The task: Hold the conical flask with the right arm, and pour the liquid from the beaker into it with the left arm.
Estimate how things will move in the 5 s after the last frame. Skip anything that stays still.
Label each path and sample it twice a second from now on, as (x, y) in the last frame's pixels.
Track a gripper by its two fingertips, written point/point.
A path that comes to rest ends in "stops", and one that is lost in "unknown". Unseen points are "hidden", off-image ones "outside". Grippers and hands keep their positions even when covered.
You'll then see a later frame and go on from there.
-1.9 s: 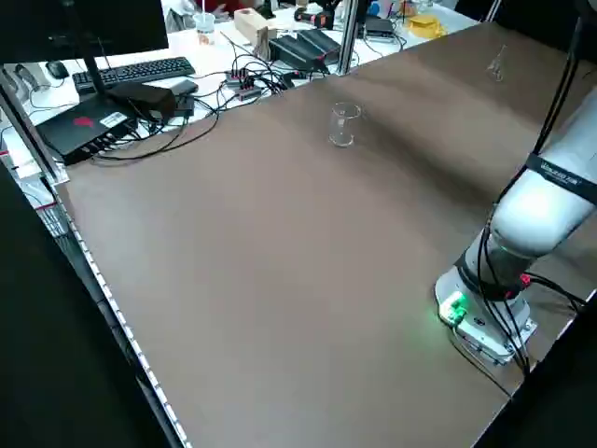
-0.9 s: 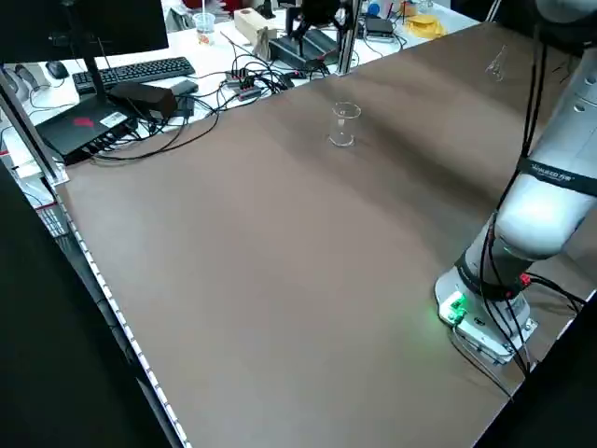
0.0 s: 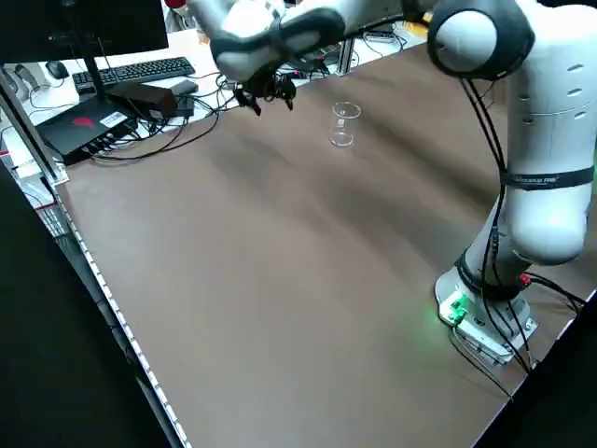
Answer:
left gripper: (258, 115)/(290, 109) (277, 118)/(303, 121) (292, 115)/(319, 123) (306, 112)/(335, 124) (318, 110)/(347, 126) (323, 112)/(351, 129) (328, 114)/(355, 132) (332, 116)/(359, 134) (336, 116)/(360, 132) (340, 111)/(361, 126) (343, 102)/(364, 116)
right gripper: outside outside outside outside outside outside outside (516, 32)/(534, 39) (509, 40)/(528, 48) (504, 45)/(522, 54) (501, 46)/(516, 55)

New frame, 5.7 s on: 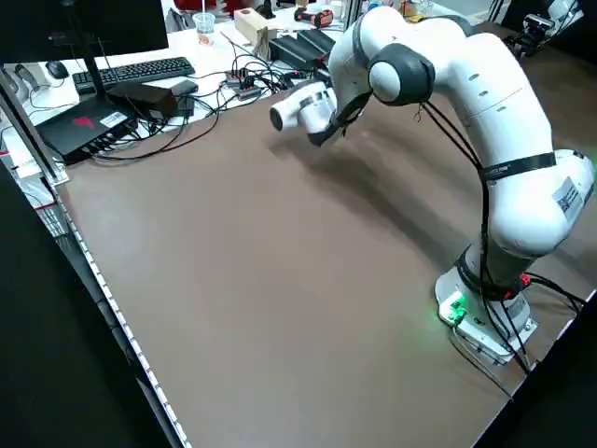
glass beaker: hidden hidden hidden hidden (416, 66) (422, 66) (428, 65) (434, 65) (434, 68) (434, 71) (431, 74)
glass conical flask: hidden hidden hidden hidden (477, 71) (466, 77) (454, 83) (444, 90) (442, 95) stops
left gripper: (348, 88)/(368, 102) (371, 61)/(392, 75) (385, 54)/(405, 67) (395, 57)/(415, 69) (404, 60)/(424, 71) (410, 61)/(431, 71) (416, 61)/(437, 70) (420, 61)/(443, 70) (422, 63)/(444, 72) stops
right gripper: (496, 49)/(507, 56) (496, 49)/(504, 55) (491, 51)/(498, 56) (484, 53)/(491, 58) (477, 55)/(484, 60) (465, 59)/(472, 65) (452, 64)/(459, 70) (442, 69)/(449, 76) (442, 74)/(449, 80) stops

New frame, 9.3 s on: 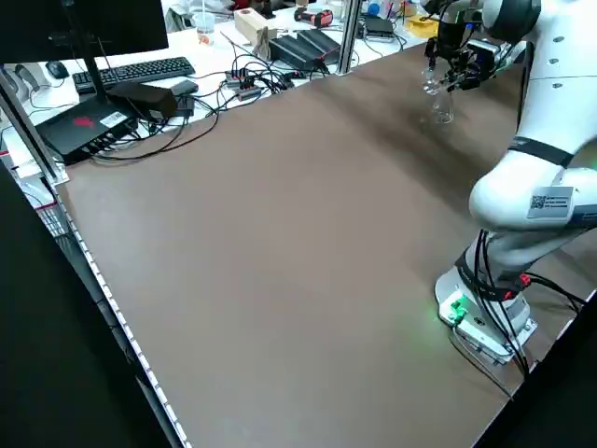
glass beaker: (436, 79) (436, 79) (436, 78) (436, 78) (437, 78) (438, 77) (440, 69) (442, 61) (437, 49) (409, 39) (371, 70)
left gripper: (432, 69)/(452, 77) (432, 69)/(452, 77) (432, 68)/(452, 77) (433, 68)/(453, 76) (433, 68)/(454, 76) (434, 68)/(455, 75) (434, 60)/(457, 67) (435, 52)/(459, 59) (429, 40)/(452, 48) (400, 29)/(421, 40) (361, 62)/(381, 75)
right gripper: (441, 84)/(449, 91) (441, 84)/(449, 91) (440, 84)/(449, 91) (441, 84)/(449, 92) (441, 85)/(449, 92) (441, 85)/(449, 92) (441, 86)/(449, 93) (441, 87)/(449, 93) (440, 85)/(448, 91) (442, 76)/(450, 81) (460, 63)/(468, 69)

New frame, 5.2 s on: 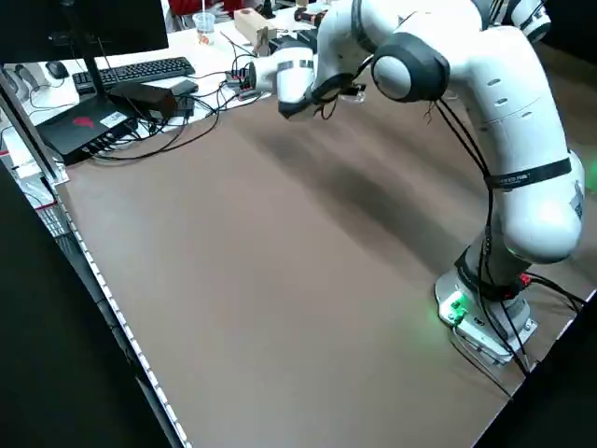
glass beaker: (355, 82) (350, 102) (345, 122) (341, 138) stops
left gripper: (345, 76)/(365, 89) (340, 96)/(360, 110) (335, 117)/(355, 131) (329, 133)/(350, 148) (319, 130)/(343, 149) (308, 127)/(335, 149) (303, 109)/(334, 122) (298, 87)/(333, 89) (298, 65)/(336, 57) (321, 41)/(355, 35) (337, 30)/(368, 25)
right gripper: (467, 58)/(475, 63) (481, 56)/(489, 62) (495, 55)/(503, 60) (507, 51)/(516, 57) (512, 39)/(527, 46) (517, 28)/(538, 35) outside outside outside outside outside

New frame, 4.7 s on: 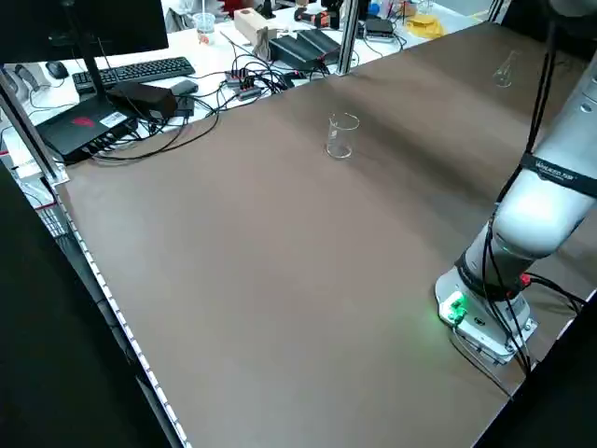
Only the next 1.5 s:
left gripper: (331, 30)/(364, 25) (341, 31)/(372, 25) (342, 27)/(372, 21) (340, 22)/(369, 18)

